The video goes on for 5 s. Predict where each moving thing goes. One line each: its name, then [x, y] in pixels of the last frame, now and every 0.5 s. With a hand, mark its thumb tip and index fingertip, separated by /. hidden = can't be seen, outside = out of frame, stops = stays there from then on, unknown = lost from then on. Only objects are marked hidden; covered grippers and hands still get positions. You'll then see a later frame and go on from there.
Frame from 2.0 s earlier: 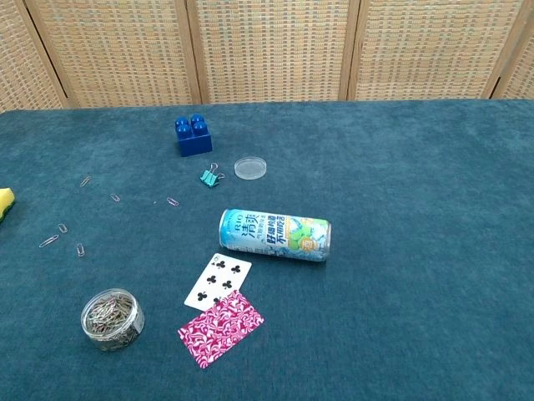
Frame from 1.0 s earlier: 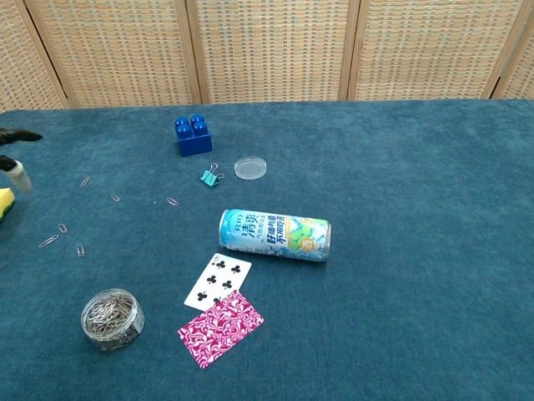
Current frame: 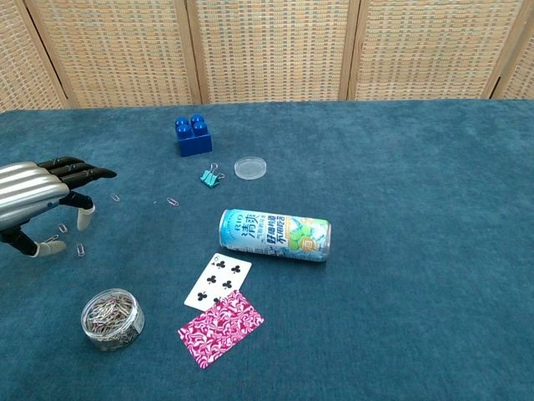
small pink paper clip: [81, 250] [81, 250] [81, 250] [76, 252] [72, 247] [75, 233] [67, 286] [88, 303] [105, 314] stops
left robot hand: [64, 246]/[81, 229] [72, 253]/[85, 239] [78, 255]/[86, 246] [78, 255]/[77, 251] [75, 249]/[73, 246] [78, 236]/[76, 231] [70, 288]/[69, 283] [90, 306]/[91, 300] [94, 317]/[150, 262] [76, 280]/[136, 221] [37, 209]/[57, 195]

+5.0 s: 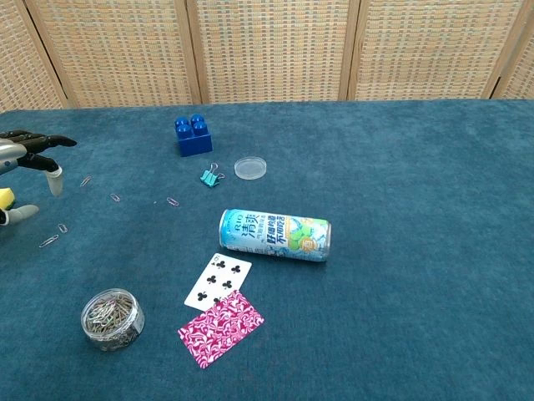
small pink paper clip: [63, 228] [63, 228] [63, 228] [62, 228] [62, 226] [71, 205] [75, 274] [83, 295] [98, 310] [102, 314] [102, 314]
left robot hand: [37, 209]/[57, 195] [43, 220]/[56, 209] [60, 229]/[71, 220] [62, 230]/[67, 225] [64, 228]/[66, 225] [73, 209]/[75, 205] [76, 279]/[79, 274] [83, 301]/[87, 296] [75, 327]/[102, 295] [67, 273]/[90, 243] [30, 209]/[47, 210]

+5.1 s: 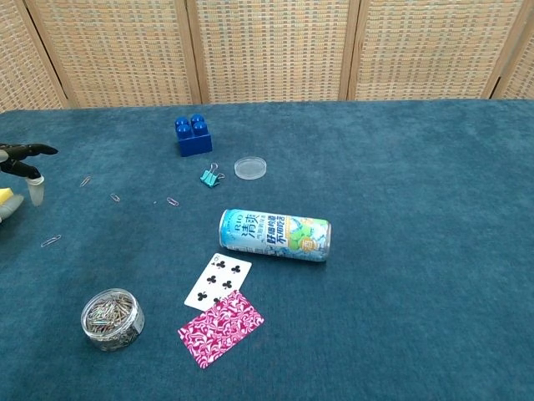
left robot hand: [22, 197]/[38, 205] [30, 212]/[44, 220] [42, 222]/[55, 230] [48, 231]/[61, 239] [41, 218]/[55, 226] [38, 246]/[48, 223] [42, 241]/[49, 229] [46, 245]/[52, 236] [47, 248]/[53, 241] [49, 249]/[52, 243] [49, 249]/[51, 245]

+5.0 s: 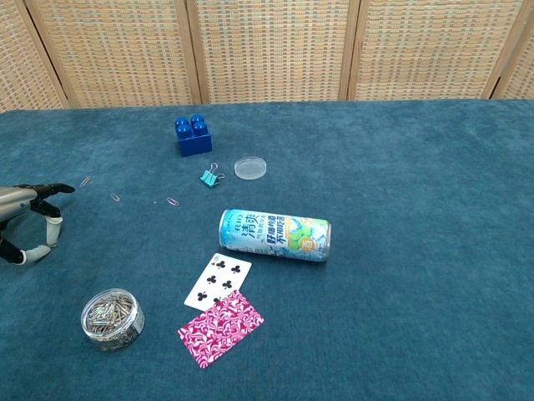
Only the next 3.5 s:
long paper clip: [48, 246] [46, 246] [52, 231] [76, 261] [88, 296] [99, 316] stops
left robot hand: [49, 249]/[51, 245] [49, 249]/[48, 245] [56, 233]/[54, 229] [79, 263]/[80, 259] [90, 299]/[93, 293] [92, 320]/[114, 291] [78, 294]/[121, 238] outside

